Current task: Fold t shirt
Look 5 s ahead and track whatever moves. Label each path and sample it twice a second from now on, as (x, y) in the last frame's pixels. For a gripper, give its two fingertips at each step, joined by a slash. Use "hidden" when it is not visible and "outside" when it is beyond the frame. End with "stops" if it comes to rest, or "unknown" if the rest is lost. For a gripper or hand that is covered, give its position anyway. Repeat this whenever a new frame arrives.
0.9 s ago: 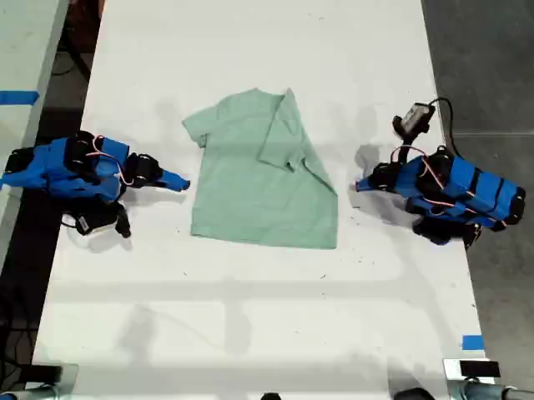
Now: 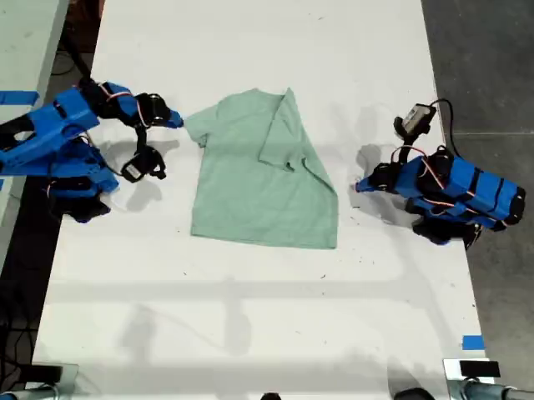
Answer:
robot's left gripper: (183, 125)/(183, 125) (191, 111)/(198, 111) (189, 113)/(198, 113) (187, 117)/(196, 117) (188, 116)/(188, 116) (238, 119)/(239, 119) (254, 135)/(261, 134) (214, 93)/(214, 93) (191, 155)/(191, 155) stops

